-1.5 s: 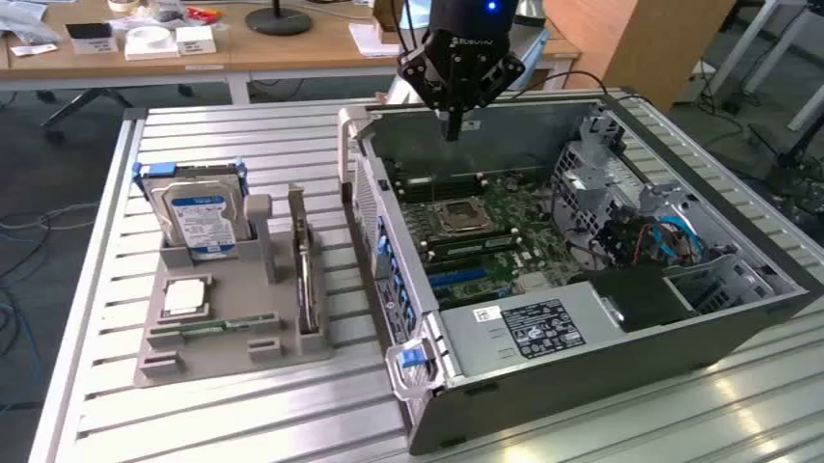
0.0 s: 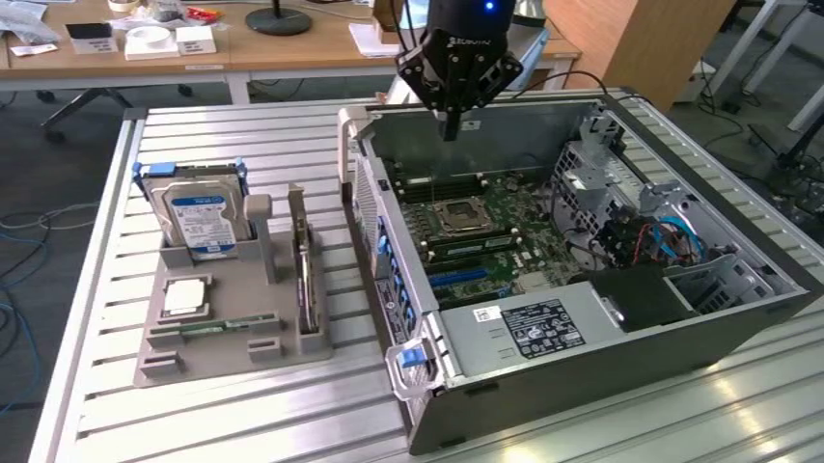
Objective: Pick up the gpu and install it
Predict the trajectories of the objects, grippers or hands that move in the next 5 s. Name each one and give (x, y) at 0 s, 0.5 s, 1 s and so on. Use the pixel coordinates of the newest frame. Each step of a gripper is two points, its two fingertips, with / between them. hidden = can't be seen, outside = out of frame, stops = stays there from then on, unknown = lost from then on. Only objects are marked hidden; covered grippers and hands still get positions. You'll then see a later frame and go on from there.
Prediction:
gripper: (446, 136)/(446, 136) (441, 137)/(441, 137) (433, 137)/(433, 137) (425, 138)/(424, 138) (414, 139)/(414, 139) (402, 140)/(401, 140) (387, 142)/(387, 142) (373, 143)/(372, 143) (362, 144)/(362, 144) (351, 145)/(351, 145) (339, 147)/(338, 147)

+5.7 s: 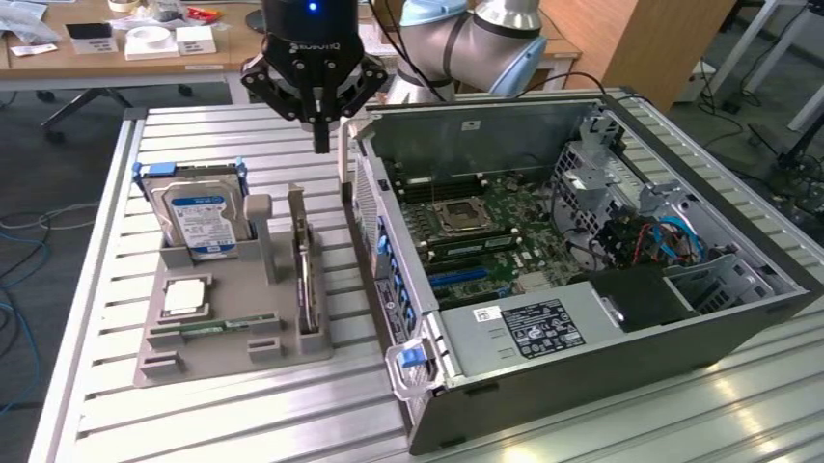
gripper: (323, 149)/(322, 149) (317, 150)/(317, 150) (309, 151)/(308, 151) (301, 152)/(301, 152) (301, 153)/(301, 153) (302, 161)/(302, 161) (304, 171)/(303, 171) (303, 178)/(302, 178) (298, 184)/(297, 184) (294, 193)/(294, 193) (294, 201)/(293, 201)

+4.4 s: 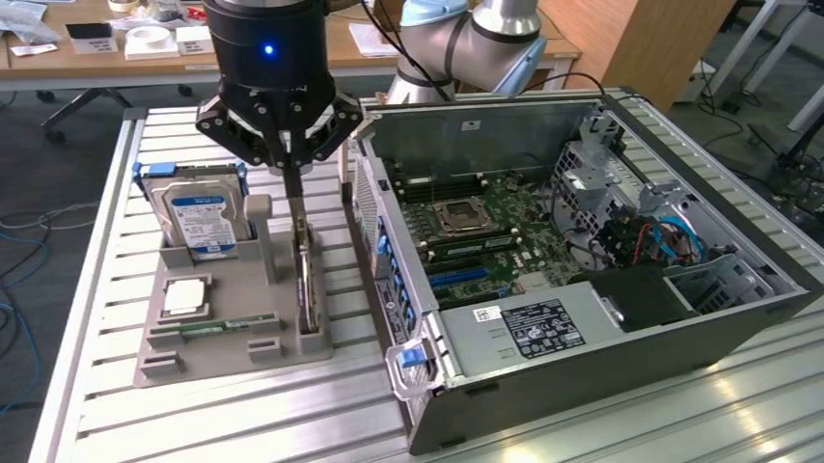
gripper: (295, 191)/(294, 191) (294, 200)/(293, 200) (294, 201)/(293, 202) (294, 202)/(293, 202) (294, 202)/(293, 202) (294, 202)/(293, 202) (295, 202)/(293, 202) (308, 201)/(279, 203) (314, 199)/(272, 203) (315, 203)/(273, 206) (315, 210)/(274, 213)

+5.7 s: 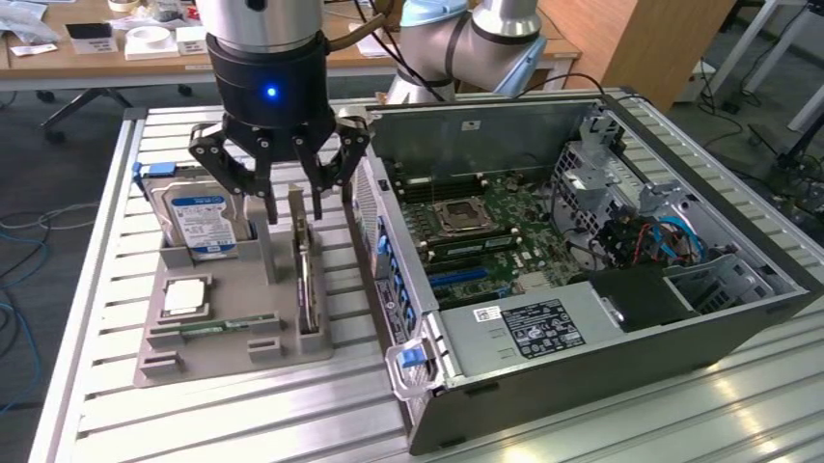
gripper: (316, 215)/(275, 218) (316, 217)/(275, 220) (316, 223)/(276, 227) (316, 230)/(277, 233) (316, 236)/(278, 240) (316, 241)/(279, 245) (316, 241)/(279, 245) (317, 246)/(280, 250) (317, 252)/(280, 255) stops

